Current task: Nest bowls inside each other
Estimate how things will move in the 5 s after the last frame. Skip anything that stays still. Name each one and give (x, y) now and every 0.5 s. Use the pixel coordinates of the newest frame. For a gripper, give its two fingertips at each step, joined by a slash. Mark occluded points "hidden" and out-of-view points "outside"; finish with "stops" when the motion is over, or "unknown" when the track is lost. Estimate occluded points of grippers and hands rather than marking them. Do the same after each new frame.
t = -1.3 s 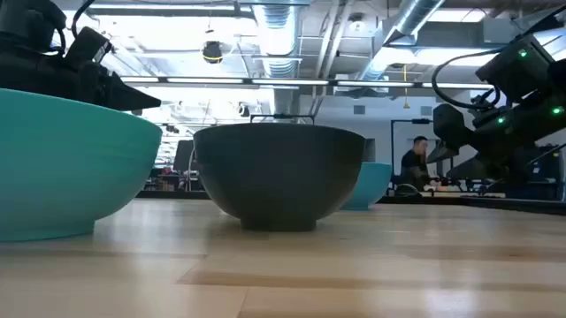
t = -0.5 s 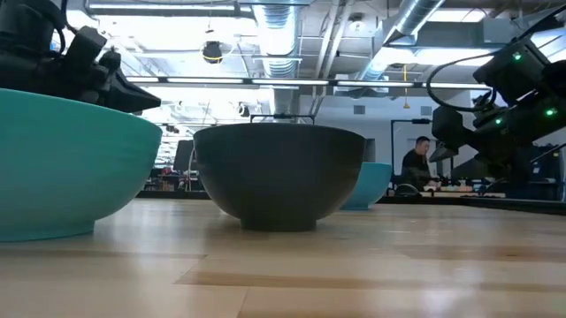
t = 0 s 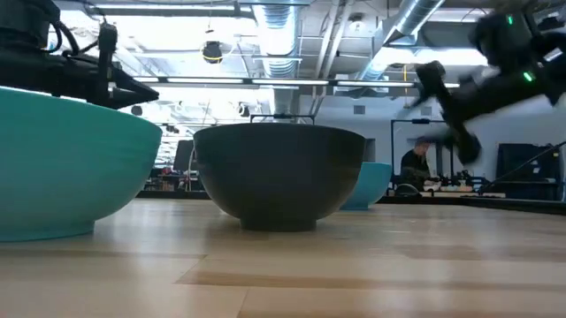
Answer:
robot's left gripper: (158, 94)/(158, 93) (150, 26)/(150, 25) (174, 49)/(174, 48) (181, 41)/(181, 40) (182, 47)/(183, 46) (191, 22)/(191, 20) (202, 13)/(202, 11) (218, 29)/(218, 27) (220, 38)/(220, 37) (219, 46)/(219, 45) (241, 67)/(241, 66)
robot's right gripper: (392, 115)/(404, 140) (372, 61)/(383, 63) (507, 69)/(513, 76) outside outside (455, 22)/(473, 34) outside outside outside outside outside

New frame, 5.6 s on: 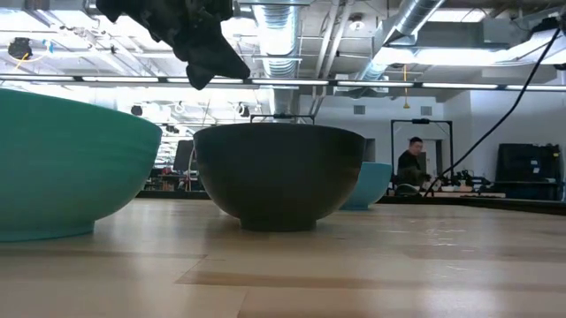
black bowl: (279, 177) (279, 177) (279, 177) (279, 177) (279, 177) (279, 177) (279, 177) (279, 177) (290, 174) (304, 171) (314, 178)
dark teal bowl: hidden hidden hidden (562, 164) (521, 139) (480, 114) (395, 99) (313, 90) (291, 99) (305, 149) (315, 160)
robot's left gripper: (248, 76)/(248, 75) (247, 79)/(248, 78) (248, 80)/(248, 79) (247, 77)/(247, 76) (247, 76)/(247, 75) (244, 76)/(244, 75) (207, 61)/(206, 60) (171, 53)/(171, 53) (160, 46)/(159, 46) stops
robot's right gripper: outside outside outside outside outside outside (426, 103)/(426, 103) (337, 107)/(337, 107) (334, 121)/(336, 122) (353, 154)/(356, 155) (339, 140)/(345, 142)

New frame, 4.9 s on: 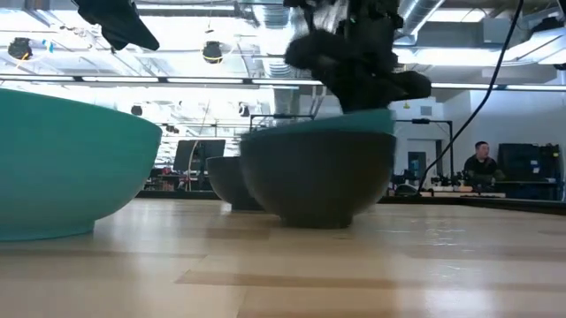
black bowl: (317, 178) (302, 178) (287, 178) (281, 178) stops
dark teal bowl: (318, 161) (303, 158) (287, 155) (281, 154) stops
mint green bowl: (60, 164) (60, 164) (60, 164) (60, 164) (60, 164) (60, 164) (60, 164) (60, 164) (95, 131) (140, 88) (190, 61)
robot's left gripper: (158, 48)/(158, 47) (157, 49)/(157, 48) (159, 50)/(158, 49) (159, 64)/(159, 64) (39, 85)/(39, 85) (56, 105)/(56, 105) (83, 130)/(77, 126) (63, 147)/(47, 133) (47, 170)/(40, 167) (130, 95)/(130, 95) (216, 104)/(216, 104)
robot's right gripper: (353, 146)/(358, 147) (338, 142)/(343, 144) (315, 117)/(338, 127) (268, 42)/(300, 69) (321, 82)/(346, 91) (343, 90)/(365, 93) (365, 93)/(382, 91) (364, 93)/(380, 90) (370, 79)/(388, 78) (394, 109)/(409, 102) (410, 109)/(429, 105)

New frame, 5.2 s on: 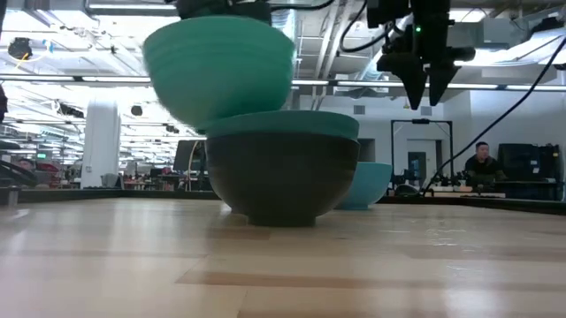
black bowl: (282, 178) (282, 178) (275, 179) (258, 178) (253, 178) (248, 178) stops
dark teal bowl: (282, 155) (282, 155) (276, 157) (258, 158) (253, 158) (248, 159) stops
mint green bowl: (219, 74) (252, 72) (264, 101) (254, 119) (251, 130) (248, 141) (246, 148) stops
blue bowl: (355, 185) (355, 185) (355, 185) (355, 185) (351, 185) (347, 185) (344, 179) (325, 112) (287, 63) (258, 76) (242, 91)
robot's left gripper: (243, 105)/(243, 105) (266, 105)/(266, 105) (273, 128)/(273, 127) (262, 137)/(262, 136) (265, 142)/(265, 139) (273, 121)/(274, 116) (254, 97)/(254, 92) (218, 97)/(217, 93) (162, 102)/(161, 98) (150, 107)/(149, 104) (153, 106)/(151, 103)
robot's right gripper: (413, 111)/(432, 107) (411, 139)/(429, 136) (387, 154)/(405, 153) (373, 162)/(390, 162) (375, 167)/(392, 168) (376, 181)/(384, 181) (367, 169)/(367, 169) (353, 117)/(354, 117) (325, 75)/(326, 76) (293, 81)/(294, 82) (291, 97)/(296, 99)

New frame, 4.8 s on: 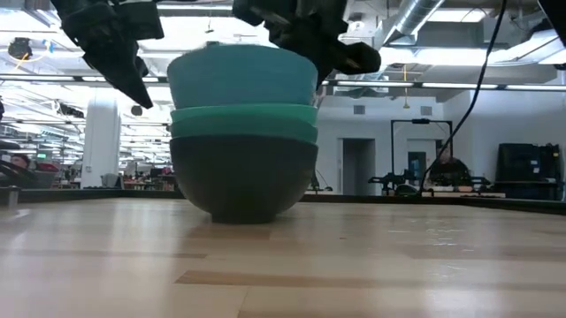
blue bowl: (242, 92) (242, 90) (242, 89) (241, 109) (242, 119) stops
robot's left gripper: (151, 107)/(149, 104) (167, 98)/(165, 95) (162, 117)/(160, 114) (175, 123)/(173, 120) (174, 123)/(172, 120) (177, 122)/(175, 119) (181, 123)/(176, 121) (206, 116)/(199, 117) (210, 146)/(195, 151) (214, 162)/(199, 167) (218, 154)/(217, 155)
robot's right gripper: (296, 105)/(299, 106) (292, 88)/(307, 94) (287, 93)/(296, 97) (289, 95)/(294, 98) (290, 109)/(295, 111) (279, 100)/(291, 106) (287, 43)/(316, 56) (309, 50)/(338, 58) (318, 30)/(345, 40) (369, 35)/(397, 43) (390, 38)/(417, 45)

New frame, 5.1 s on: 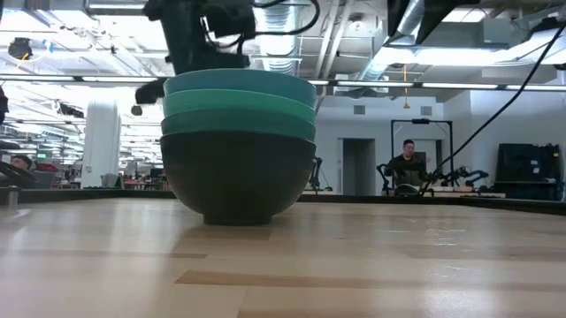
black bowl: hidden (241, 63) (236, 44) (232, 46) (232, 64) (233, 83) stops
robot's left gripper: (215, 146)/(215, 147) (227, 42)/(227, 42) (196, 2)/(196, 2) (184, 11)/(184, 11) (202, 51)/(202, 51) outside outside outside (172, 23)/(174, 17) (173, 78)/(176, 74) (167, 128)/(170, 127)
robot's right gripper: (390, 39)/(417, 46) (390, 42)/(416, 48) (390, 42)/(417, 48) (392, 38)/(418, 46) (393, 38)/(417, 46) (394, 38)/(416, 46) outside outside outside (472, 92)/(478, 103) (472, 105)/(484, 116)

